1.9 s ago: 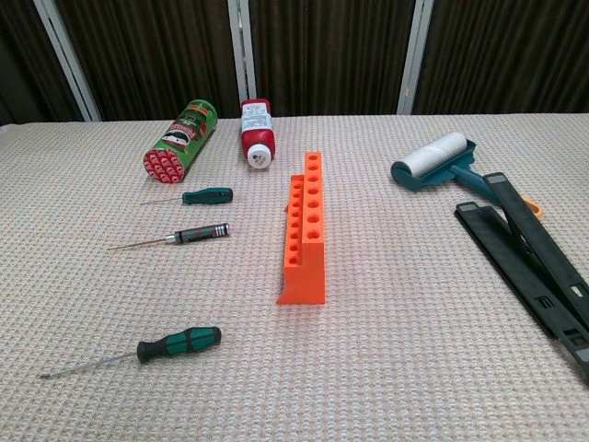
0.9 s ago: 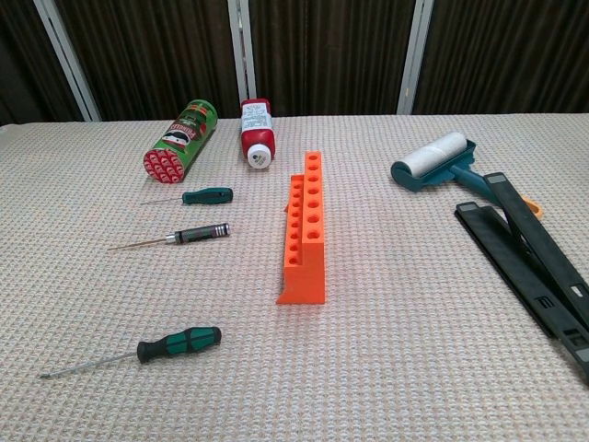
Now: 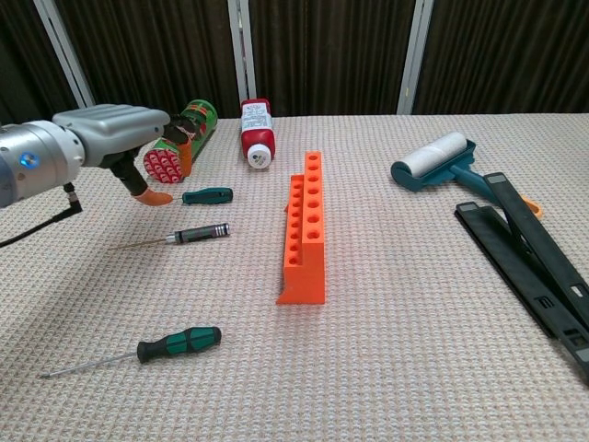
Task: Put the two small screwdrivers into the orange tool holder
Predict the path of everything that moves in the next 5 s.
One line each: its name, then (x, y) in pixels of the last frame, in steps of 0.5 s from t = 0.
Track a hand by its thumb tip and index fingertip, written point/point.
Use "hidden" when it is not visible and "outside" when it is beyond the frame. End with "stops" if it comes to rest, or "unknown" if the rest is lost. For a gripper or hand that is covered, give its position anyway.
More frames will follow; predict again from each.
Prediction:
small screwdriver with black and silver handle: (180, 237) (180, 237) (180, 237) (182, 238) (184, 238) (185, 235) (198, 218) (236, 128) (281, 81) (312, 70) (325, 78)
robot hand with orange fingertips: (170, 198)/(186, 174) (201, 217)/(209, 201) (213, 232)/(217, 216) (211, 231)/(216, 221) (219, 236)/(222, 221) (219, 237)/(222, 222) (229, 211)/(230, 198) (256, 98)/(251, 82) (293, 36)/(284, 21) (323, 24)/(314, 10) (338, 35)/(328, 22)

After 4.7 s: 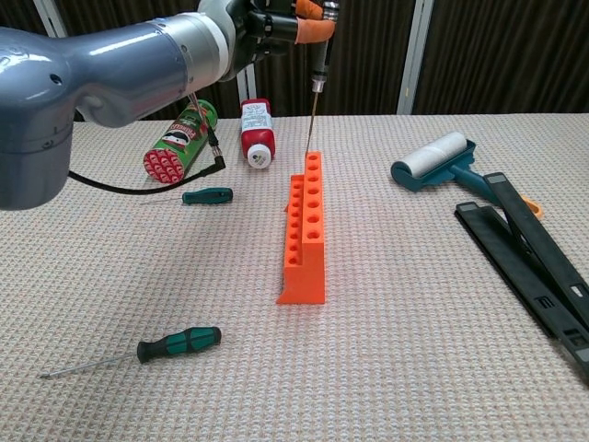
small screwdriver with black and silver handle: (320, 72) (329, 83) (327, 99) (320, 118) (320, 144) (324, 160) (332, 166) (339, 168) (341, 169) (347, 170) (338, 169)
orange tool holder: (305, 230) (305, 230) (305, 231) (305, 233) (307, 240) (308, 244) (314, 247) (318, 249) (320, 250) (323, 251) (318, 249)
robot hand with orange fingertips: (333, 28)/(324, 14) (341, 40)/(331, 27) (339, 56)/(329, 43) (330, 74)/(318, 64) (325, 102)/(314, 92) (326, 118)/(315, 108) (332, 128)/(321, 115) (337, 137)/(325, 121) (341, 145)/(329, 126) (350, 147)/(339, 125) (338, 146)/(327, 123)

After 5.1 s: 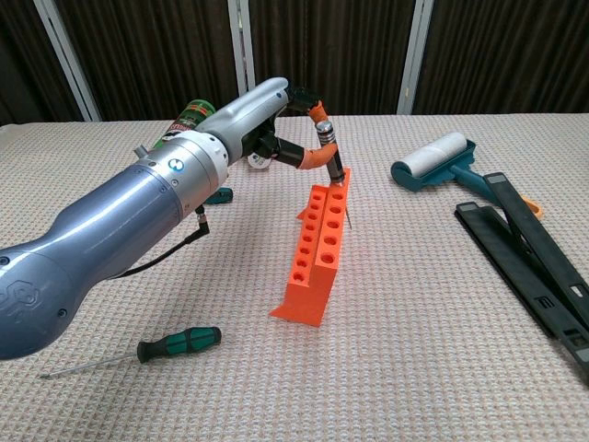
small screwdriver with black and silver handle: (336, 168) (316, 168) (318, 168) (321, 168) (325, 168) stops
robot hand with orange fingertips: (335, 146)/(324, 122) (332, 134)/(340, 122) (338, 123)/(333, 76) (336, 109)/(352, 100) (350, 103)/(372, 104) (347, 106)/(368, 113) (352, 115)/(371, 125) (336, 106)/(353, 119) (283, 61)/(297, 83) (206, 99)/(214, 107) (166, 178)/(170, 157)

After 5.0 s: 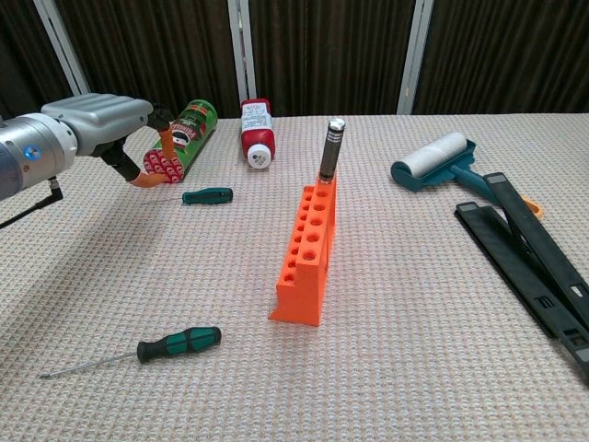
small screwdriver with green handle: (196, 197) (196, 197) (196, 197) (195, 197) (201, 194) (244, 145) (223, 72) (276, 89) (317, 117) (321, 135) (316, 147)
robot hand with orange fingertips: (166, 178)/(170, 157) (187, 190)/(191, 167) (215, 204)/(215, 185) (222, 206)/(219, 190) (230, 194)/(224, 180) (263, 122)/(252, 105) (220, 19)/(202, 4) (284, 45)/(275, 25) (329, 76)/(318, 56) (331, 93)/(318, 76) (326, 106)/(313, 89)

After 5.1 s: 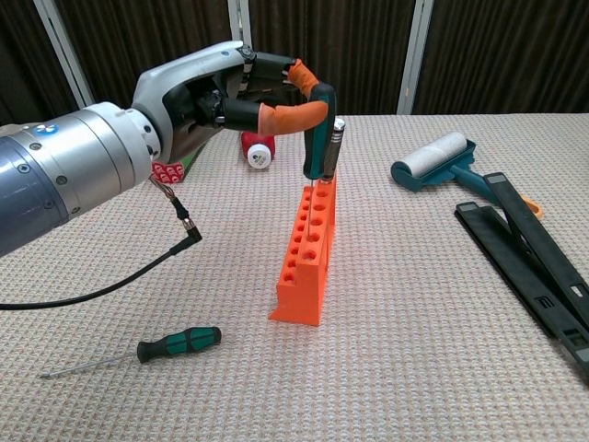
small screwdriver with green handle: (316, 149) (316, 156) (307, 178) (302, 196) (301, 208) (306, 217) (309, 224) (311, 223) (313, 224) stops
robot hand with orange fingertips: (326, 109)/(313, 91) (327, 118)/(314, 99) (314, 144)/(305, 122) (304, 164)/(296, 142) (304, 180)/(295, 157) (311, 192)/(302, 169) (314, 199)/(305, 176) (319, 199)/(309, 175) (322, 203)/(314, 177) (313, 192)/(321, 146) (290, 146)/(298, 87)

